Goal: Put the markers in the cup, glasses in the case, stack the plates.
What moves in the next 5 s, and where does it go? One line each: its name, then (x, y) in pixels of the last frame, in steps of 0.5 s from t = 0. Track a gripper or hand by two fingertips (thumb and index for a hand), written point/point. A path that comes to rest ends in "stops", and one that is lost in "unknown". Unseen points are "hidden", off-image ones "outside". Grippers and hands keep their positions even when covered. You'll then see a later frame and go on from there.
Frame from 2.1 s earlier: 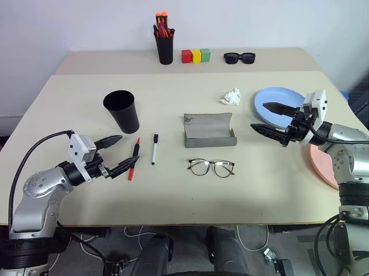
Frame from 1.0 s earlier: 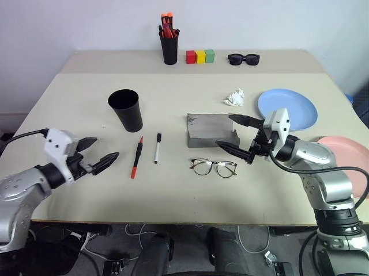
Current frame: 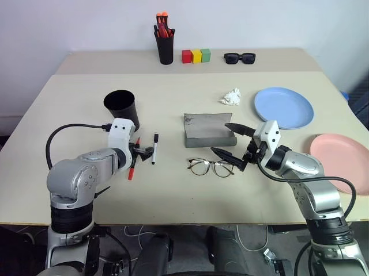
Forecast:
red and black marker: (134, 159) (134, 159) (133, 159) (138, 153) (150, 114) (109, 60) (105, 62) (116, 84) (125, 108) stops
left gripper: (128, 145)/(153, 150) (128, 148)/(146, 151) (132, 150)/(139, 150) (139, 142)/(145, 141) (153, 101)/(158, 101) (107, 44)/(112, 46) (101, 49)/(107, 50) (108, 65)/(117, 68) (107, 74)/(132, 83) (155, 105)/(178, 116) (147, 120)/(173, 124)
right gripper: (224, 124)/(210, 148) (228, 125)/(214, 148) (228, 123)/(214, 147) (229, 122)/(215, 146) (231, 117)/(216, 141) (230, 111)/(216, 135) (228, 111)/(215, 134) (229, 110)/(215, 134) (229, 110)/(215, 135) (228, 110)/(214, 135) (227, 112)/(212, 136)

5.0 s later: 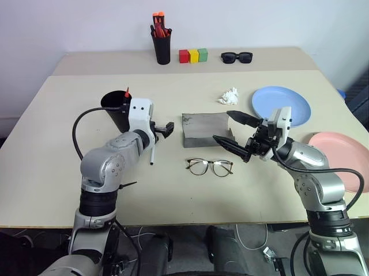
white marker with black cap: (154, 149) (154, 149) (153, 149) (152, 137) (148, 78) (125, 60) (107, 78) (112, 89) hidden hidden hidden
left gripper: (147, 120)/(173, 124) (145, 125)/(165, 127) (149, 132)/(160, 133) (150, 125)/(156, 124) (148, 58)/(153, 59) (122, 38)/(127, 40) (103, 59)/(109, 61) (106, 70)/(115, 74) (113, 69)/(136, 82) (200, 105)/(210, 125) (197, 117)/(204, 131)
right gripper: (227, 112)/(212, 136) (227, 113)/(213, 137) (228, 113)/(214, 137) (229, 113)/(214, 136) (230, 113)/(217, 135) (229, 112)/(217, 134) (228, 111)/(216, 134) (228, 112)/(216, 135) (230, 111)/(217, 135) (238, 114)/(223, 137) (241, 113)/(225, 136)

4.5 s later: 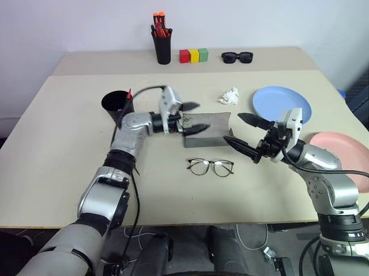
gray glasses case: (208, 131) (202, 131) (196, 131) stops
clear-lens eyeglasses: (210, 167) (210, 167) (210, 167) (210, 167) (210, 167) (211, 167) (211, 165) (211, 165) (210, 159) (197, 143) (188, 132)
left gripper: (200, 105)/(210, 125) (197, 117)/(204, 131) (194, 130)/(198, 136) (189, 132)/(192, 139) (188, 124)/(190, 139) (159, 132)/(164, 157) (150, 134)/(157, 162) (150, 134)/(157, 162) (150, 135)/(157, 163) (149, 133)/(156, 161) (148, 131)/(156, 158)
right gripper: (238, 114)/(223, 137) (241, 113)/(225, 136) (244, 113)/(226, 135) (240, 117)/(224, 140) (228, 126)/(216, 153) (214, 142)/(207, 167) (213, 155)/(211, 165) (211, 157)/(210, 159) (212, 151)/(210, 154) (198, 137)/(196, 139) (188, 127)/(186, 129)

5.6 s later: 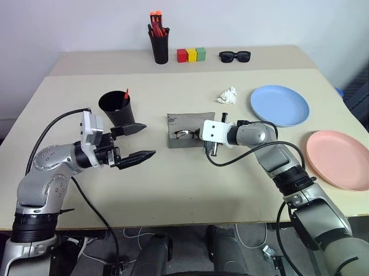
gray glasses case: (194, 131) (193, 134) (194, 135) (194, 135) (195, 136) (196, 138) (197, 141) stops
pink plate: (344, 162) (344, 162) (344, 162) (344, 162) (344, 162) (344, 162) (344, 162) (344, 162) (344, 162) (343, 161) (337, 156)
left gripper: (147, 125)/(156, 151) (145, 110)/(156, 130) (162, 100)/(167, 107) (180, 97)/(183, 99) (188, 107)/(191, 109) (196, 120)/(199, 123) (201, 134)/(205, 136) (199, 133)/(203, 141) (186, 121)/(191, 139) (175, 114)/(180, 137) (171, 114)/(174, 139)
right gripper: (195, 132)/(194, 134) (200, 105)/(193, 132) (207, 85)/(191, 109) (208, 113)/(196, 139) (202, 136)/(193, 159) (205, 142)/(194, 162) (218, 133)/(206, 151) (235, 121)/(222, 138) (260, 118)/(243, 135) (298, 132)/(279, 146) (307, 152)/(296, 158)

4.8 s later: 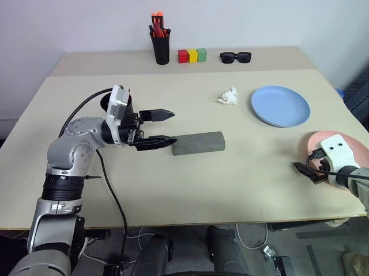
red and black marker: (125, 108) (125, 108) (125, 108) (125, 108) (124, 108) (118, 109) stops
pink plate: (342, 160) (329, 148) (295, 131) (285, 90) (276, 94) (266, 95) (270, 95) (274, 95) (276, 120) (268, 127) (268, 127)
blue plate: (281, 107) (281, 107) (272, 98) (270, 96) (271, 93) (265, 98) (269, 97) (273, 97) (274, 123) (268, 129) (268, 129)
crumpled white tissue: (229, 97) (229, 97) (229, 97) (229, 97) (228, 96) (223, 95) stops
left gripper: (175, 114)/(178, 139) (166, 114)/(170, 139) (163, 115)/(167, 139) (163, 114)/(168, 138) (163, 117)/(170, 142) (164, 116)/(171, 141) (164, 115)/(171, 140) (164, 114)/(172, 139) (164, 116)/(172, 140) (159, 106)/(166, 130) (155, 101)/(165, 126)
right gripper: (309, 154)/(293, 163) (303, 149)/(300, 151) (279, 135)/(276, 137) (269, 98)/(265, 101) (256, 102)/(253, 105) (252, 105)/(244, 112) (257, 108)/(251, 112) (261, 110)/(258, 113) (269, 140)/(267, 144) (265, 97)/(252, 121) (245, 83)/(232, 101)

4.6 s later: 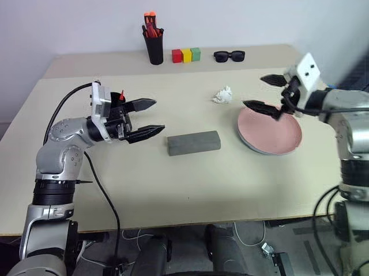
crumpled white tissue: (223, 95) (221, 94) (219, 93) (219, 93) (218, 98) (219, 120) (221, 123) (223, 121) (230, 104) (257, 121) (268, 128)
right gripper: (259, 78)/(242, 102) (242, 84)/(230, 101) (224, 89)/(218, 100) (222, 90)/(212, 101) (226, 92)/(210, 106) (230, 101)/(214, 117) (217, 110)/(206, 126) (224, 114)/(219, 121) (235, 95)/(229, 100) (268, 101)/(253, 113) (281, 81)/(262, 96)
human hand: outside outside outside outside (261, 80)/(250, 78) (264, 82)/(258, 84) outside outside outside outside outside

